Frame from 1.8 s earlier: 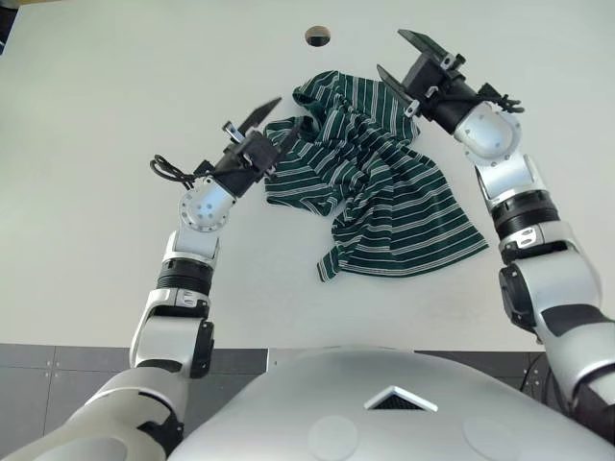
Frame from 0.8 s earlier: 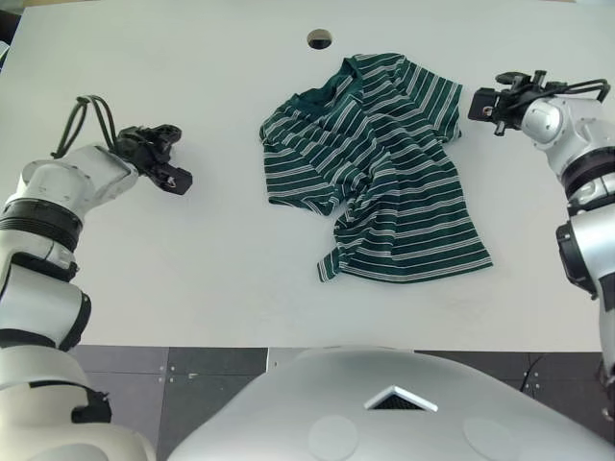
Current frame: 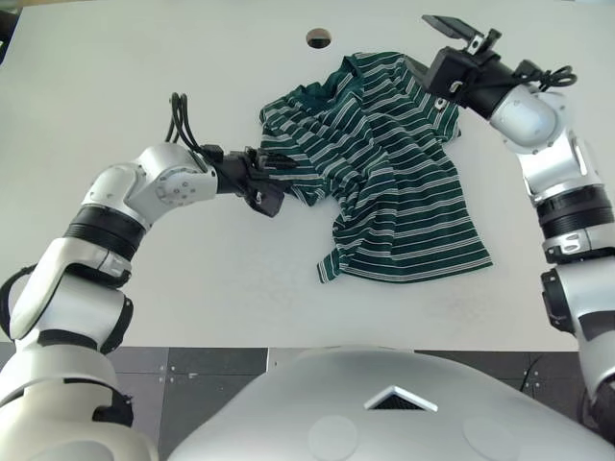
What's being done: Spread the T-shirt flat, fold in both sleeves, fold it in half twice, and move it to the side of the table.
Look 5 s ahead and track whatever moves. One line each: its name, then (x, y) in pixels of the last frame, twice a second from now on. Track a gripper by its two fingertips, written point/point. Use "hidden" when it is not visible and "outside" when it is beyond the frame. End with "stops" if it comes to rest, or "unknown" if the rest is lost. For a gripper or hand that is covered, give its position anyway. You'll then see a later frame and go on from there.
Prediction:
green striped T-shirt: (378, 169) (258, 187) (283, 171) (347, 186) (411, 202) (410, 201) (392, 200) (362, 206) (332, 212) (319, 213) (314, 212)
left gripper: (299, 163)/(293, 183) (137, 162)/(137, 179) (157, 41)/(160, 69) (233, 95)/(231, 120) (308, 148)/(303, 171) (365, 182)/(356, 201) (328, 186)/(323, 203) (291, 210)/(285, 229) (260, 221)/(253, 241) (246, 222)/(239, 241) (234, 181)/(230, 204)
right gripper: (422, 16)/(403, 57) (387, 83)/(376, 118) (329, 148)/(325, 181) (400, 164)/(396, 198) (471, 180)/(468, 216) (455, 94)/(442, 127) (457, 75)/(440, 102) (477, 76)/(462, 104) (451, 28)/(433, 60) (419, 6)/(398, 40) (409, 16)/(390, 50)

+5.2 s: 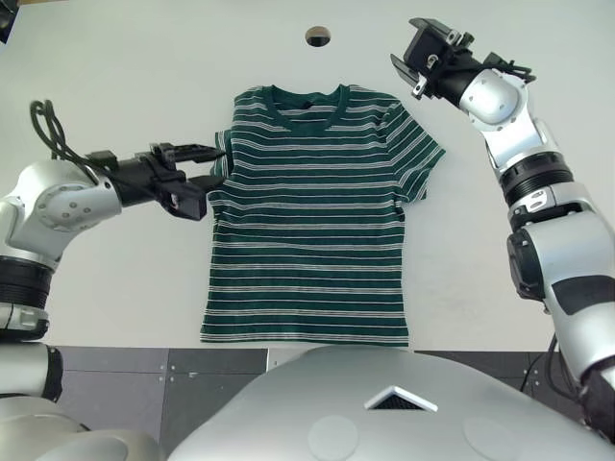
left gripper: (226, 152)/(225, 179) (234, 107)/(238, 136) (227, 133)/(231, 159) (221, 146)/(223, 170) (207, 145)/(211, 169) (184, 147)/(192, 171) (158, 60)/(175, 89) (214, 107)/(225, 132) (188, 119)/(199, 142) (131, 46)/(157, 73) (112, 26)/(144, 50)
right gripper: (409, 20)/(390, 55) (409, 24)/(390, 58) (408, 27)/(389, 61) (409, 30)/(391, 64) (393, 87)/(379, 117) (396, 98)/(383, 128) (398, 97)/(384, 128) (398, 97)/(384, 128) (399, 99)/(385, 130) (405, 48)/(387, 82) (415, 20)/(393, 56)

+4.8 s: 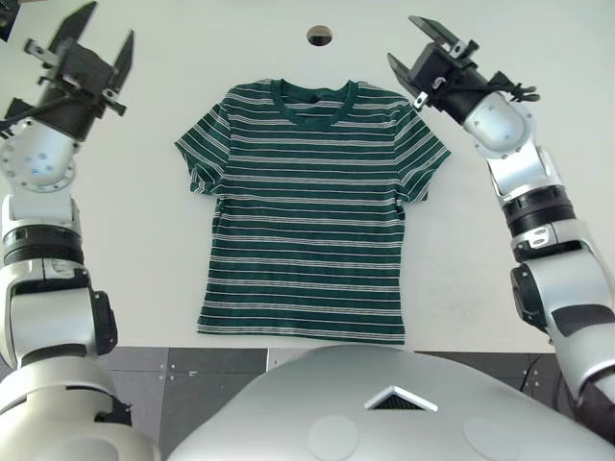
left gripper: (96, 2)/(133, 31) (137, 62)/(161, 79) (177, 122)/(190, 128) (193, 148)/(201, 149) (194, 147)/(201, 148) (204, 127)/(210, 128) (233, 115)/(241, 116) (258, 112)/(273, 111) (248, 93)/(269, 92) (245, 92)/(266, 90) (245, 87)/(266, 84)
right gripper: (408, 17)/(387, 53) (426, 24)/(402, 60) (443, 32)/(418, 67) (443, 40)/(417, 75) (428, 44)/(404, 80) (421, 43)/(397, 79) (442, 59)/(415, 92) (469, 109)/(441, 128) (446, 143)/(430, 149) (414, 145)/(410, 149) (393, 144)/(388, 147)

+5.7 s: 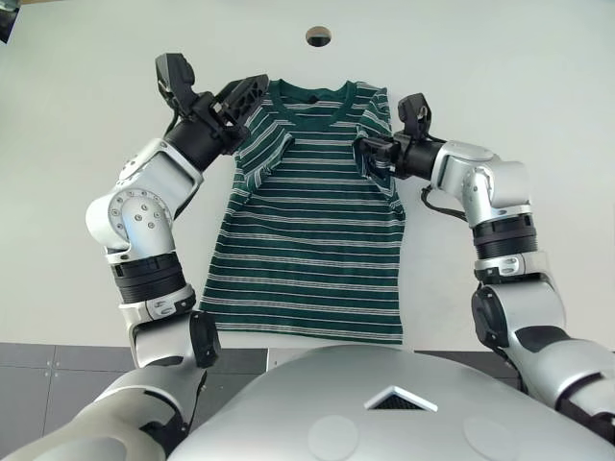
green striped T-shirt: (308, 214) (308, 214) (308, 214) (309, 214) (310, 215) (313, 215) (313, 215) (318, 217) (338, 226) (335, 168) (321, 161)
left gripper: (244, 81)/(267, 76) (233, 70)/(253, 74) (204, 174)/(209, 188) (198, 258)/(193, 274) (217, 275)/(208, 291) (237, 300)/(228, 311) (238, 310)/(232, 315) (247, 312)/(242, 317) (272, 316)/(268, 326) (243, 105)/(245, 111) (203, 100)/(212, 109)
right gripper: (363, 141)/(358, 145) (372, 149)/(355, 170) (404, 227)/(399, 267) (413, 283)/(421, 328) (396, 292)/(407, 333) (382, 300)/(396, 335) (383, 314)/(391, 330) (395, 315)/(399, 321) (441, 291)/(441, 300) (430, 110)/(427, 117) (407, 80)/(399, 90)

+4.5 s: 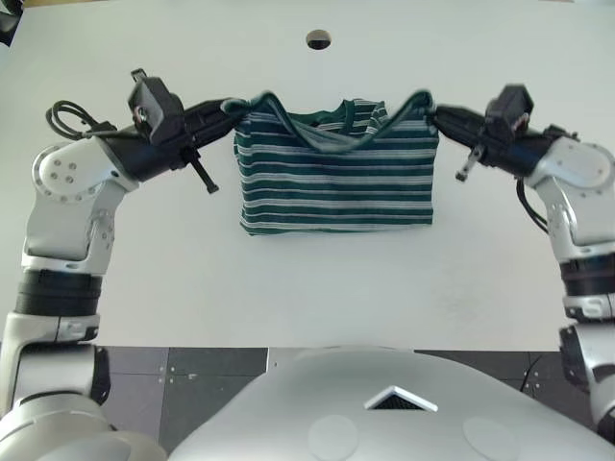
green striped T-shirt: (335, 168) (321, 161) (321, 161) (327, 173) (329, 186) (329, 186) (329, 186) (327, 186) (327, 186) (332, 226) (327, 211)
left gripper: (243, 105)/(245, 111) (203, 100)/(212, 109) (275, 162)/(274, 174) (300, 163)/(295, 172) (297, 178)/(292, 183) (288, 119)/(291, 145) (264, 238)/(261, 270) (300, 227)/(296, 258) (309, 240)/(303, 253) (307, 278)/(302, 289) (288, 233)/(283, 249)
right gripper: (430, 110)/(427, 117) (407, 80)/(399, 90) (375, 117)/(372, 134) (356, 215)/(362, 232) (355, 259)/(362, 278) (432, 196)/(436, 216) (411, 210)/(418, 242) (376, 194)/(386, 225) (375, 212)/(384, 221) (389, 247)/(398, 261) (383, 204)/(389, 224)

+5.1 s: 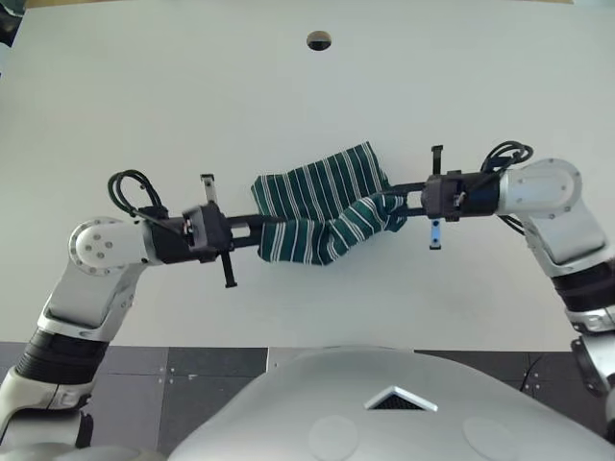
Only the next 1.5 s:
green striped T-shirt: (326, 206) (318, 188) (319, 186) (345, 140)
left gripper: (283, 220)/(279, 237) (248, 151)/(250, 167) (169, 119)/(184, 123) (137, 78)/(158, 80)
right gripper: (381, 192)/(386, 212) (358, 132)/(355, 156) (339, 82)/(329, 122) (339, 125)/(337, 155)

